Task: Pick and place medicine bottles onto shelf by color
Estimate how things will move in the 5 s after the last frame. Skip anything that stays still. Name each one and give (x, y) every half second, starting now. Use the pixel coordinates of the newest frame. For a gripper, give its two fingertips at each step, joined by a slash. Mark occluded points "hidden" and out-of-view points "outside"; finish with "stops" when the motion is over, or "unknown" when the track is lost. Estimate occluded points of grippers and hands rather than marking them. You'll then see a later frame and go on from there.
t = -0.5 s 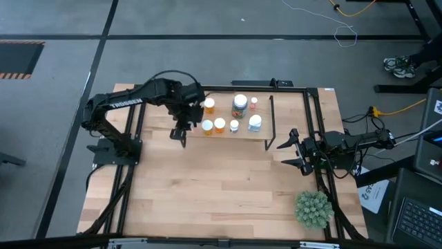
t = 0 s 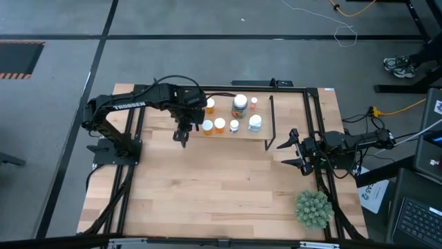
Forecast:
robot's left gripper: (193, 125)/(192, 130) (193, 123)/(192, 128) (193, 121)/(192, 127) (194, 120)/(194, 128) (198, 118)/(198, 126) (195, 107)/(198, 115) (178, 120)/(180, 130) (181, 130)/(180, 139) (176, 133)/(175, 141) (177, 136)/(176, 144) (177, 137)/(176, 146)

